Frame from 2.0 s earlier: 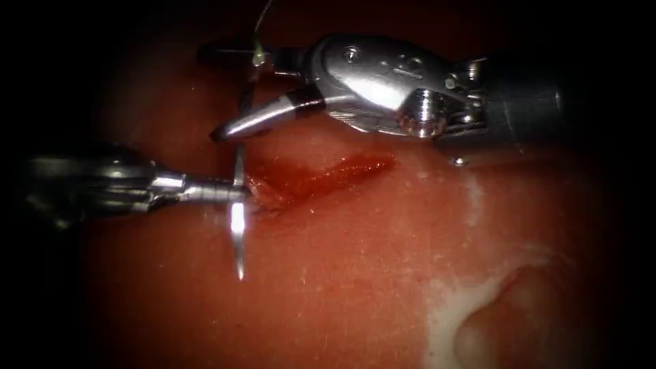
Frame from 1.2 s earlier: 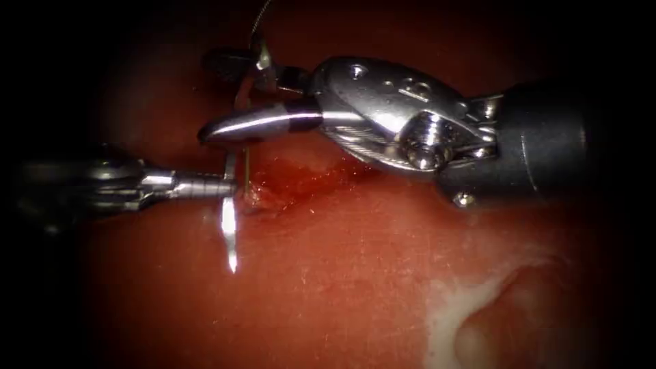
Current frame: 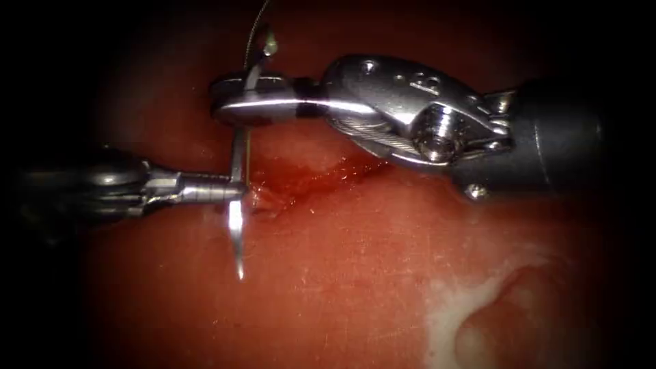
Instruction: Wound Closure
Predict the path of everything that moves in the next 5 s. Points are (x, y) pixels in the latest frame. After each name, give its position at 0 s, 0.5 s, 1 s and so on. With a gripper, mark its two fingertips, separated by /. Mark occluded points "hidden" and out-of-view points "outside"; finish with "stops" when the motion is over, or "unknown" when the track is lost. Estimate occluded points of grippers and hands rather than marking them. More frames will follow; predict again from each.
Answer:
curved metal suture needle: (242, 157) (253, 163) (276, 170) (295, 176) (300, 180) (291, 175) (279, 166) (266, 157) (264, 162) (265, 177) (258, 187)
green suture thread: (251, 80) (254, 81) (260, 88) (264, 93) (265, 96) (263, 97) (258, 97) (253, 97) (253, 97) stops
left gripper: (245, 186)/(245, 193) (260, 168)/(264, 197) (247, 181)/(242, 236) (250, 207)/(246, 239) (258, 210)/(257, 218) (256, 208)/(254, 216) (251, 219)/(248, 227) (246, 229)/(241, 238) (235, 227)/(231, 235) (255, 264)/(252, 273) (269, 297)/(266, 305)
right gripper: (211, 88)/(213, 110) (225, 96)/(226, 117) (250, 103)/(251, 124) (269, 110)/(271, 131) (272, 114)/(275, 136) (264, 111)/(267, 132) (253, 104)/(256, 124) (242, 98)/(244, 116) (240, 106)/(242, 124) (239, 119)/(241, 138) (231, 125)/(231, 146)

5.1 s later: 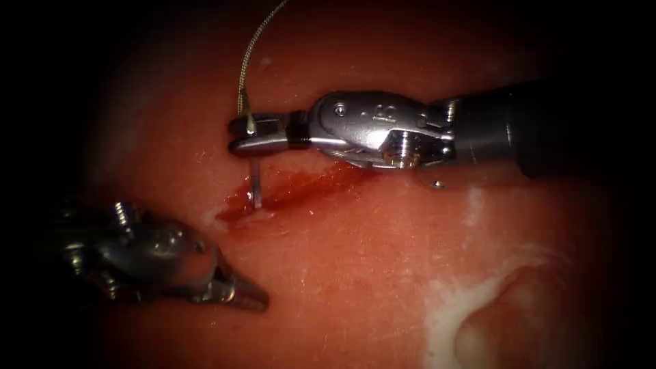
curved metal suture needle: (256, 189) (264, 182) (257, 189) (256, 193) (259, 193) (261, 192) (254, 192) (247, 192) (244, 195) (246, 200) (255, 206)
green suture thread: (248, 100) (250, 100) (244, 102) (241, 103) (240, 103) (241, 103) (237, 103) (233, 103) stops
left gripper: (269, 299)/(265, 307) (258, 296)/(255, 304) (261, 298)/(258, 307) (259, 298)/(256, 307) (262, 309)/(258, 318) (282, 330)/(279, 338) (270, 323)/(267, 331) (261, 317)/(258, 326) (258, 317)/(255, 326) (254, 318)/(251, 326) (248, 318)/(245, 326)
right gripper: (230, 126)/(230, 148) (237, 120)/(238, 140) (227, 129)/(228, 150) (226, 134)/(227, 155) (229, 136)/(229, 154) (233, 134)/(233, 151) (225, 137)/(224, 152) (217, 140)/(215, 155) (212, 148)/(209, 163) (214, 160)/(210, 173) (226, 179)/(223, 189)

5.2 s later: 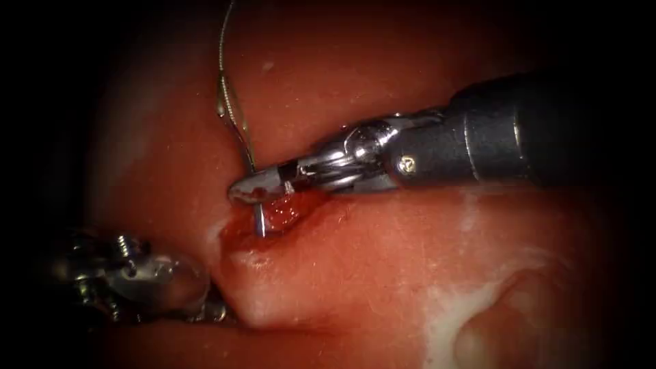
curved metal suture needle: (259, 209) (265, 217) (265, 223) (249, 231) (251, 229) (253, 227) (254, 225) (252, 228) (250, 233) (251, 238) (248, 244)
green suture thread: (230, 100) (237, 100) (235, 100) (223, 103) (221, 104) (219, 106) (218, 107) (225, 106) (242, 111) (254, 124) (251, 138)
left gripper: (246, 318)/(243, 326) (245, 318)/(242, 326) (246, 320)/(242, 327) (251, 313)/(248, 322) (261, 298)/(258, 323) (271, 284)/(269, 323) (287, 270)/(288, 323) (297, 267)/(302, 312) (290, 272)/(294, 296) (290, 266)/(292, 290) (275, 235)/(275, 247)
right gripper: (231, 187)/(229, 195) (241, 202)/(240, 210) (242, 219)/(241, 228) (224, 208)/(223, 216) (243, 179)/(241, 204) (262, 150)/(258, 191) (274, 134)/(269, 185) (270, 151)/(266, 188) (259, 190)/(259, 205) (251, 234)/(252, 245) (252, 236)/(253, 246)

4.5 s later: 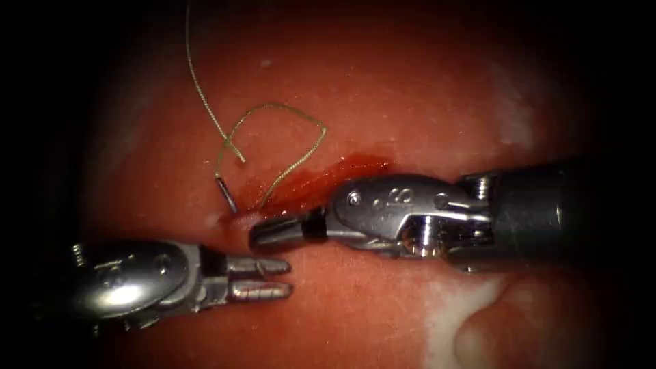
curved metal suture needle: (251, 238) (248, 244) (238, 214) (227, 178) (206, 119) (186, 61) (164, 57) (145, 121) hidden hidden hidden
green suture thread: (254, 124) (251, 138) (244, 136) (239, 133) (238, 131) (237, 129) (234, 135) (227, 149) (223, 151) (219, 153) (217, 163)
left gripper: (290, 266)/(292, 290) (275, 235)/(275, 247) (248, 173)/(246, 169) (222, 117)/(218, 102) (197, 87)/(193, 82) (172, 58)/(169, 61) (140, 81)/(138, 95) (106, 164)/(104, 188) outside outside outside
right gripper: (251, 234)/(252, 245) (252, 236)/(253, 246) (253, 238)/(255, 249) (254, 240)/(256, 251) (256, 241)/(258, 252) (257, 241)/(259, 252) (259, 252)/(264, 280) (262, 270)/(272, 330) (261, 255)/(266, 303) (261, 241)/(261, 275) (253, 269)/(253, 293)

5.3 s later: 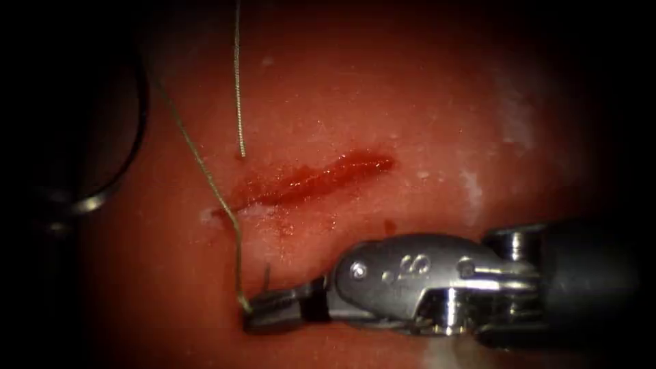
curved metal suture needle: (133, 144) (115, 133) (98, 136) (80, 140) (80, 151) (82, 153) (84, 154) (84, 156) (83, 159) stops
green suture thread: (217, 172) (198, 202) (205, 184) (211, 166) (218, 206) (202, 210) (200, 210) (197, 211) (198, 209) (201, 207) (207, 207)
left gripper: (84, 199)/(80, 219) (64, 200)/(59, 217) outside outside outside outside outside outside outside outside outside
right gripper: (244, 306)/(245, 325) outside outside (262, 265)/(263, 280) outside outside (273, 239)/(284, 318) (267, 257)/(271, 293) outside outside outside

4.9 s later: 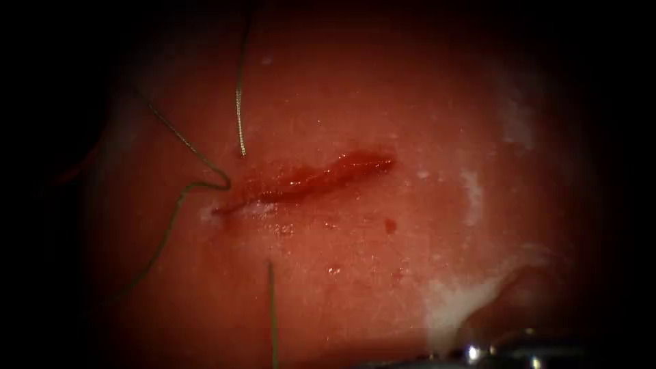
green suture thread: (203, 205) (219, 214) (236, 224) (237, 226) (246, 234) (276, 262) (254, 267) (267, 268) (289, 258) (336, 212) (328, 189)
right gripper: outside outside (297, 232)/(309, 309) (314, 217)/(318, 293) (264, 259)/(269, 321) (270, 314)/(271, 328) outside outside (271, 261)/(279, 322) (252, 280)/(253, 294) outside

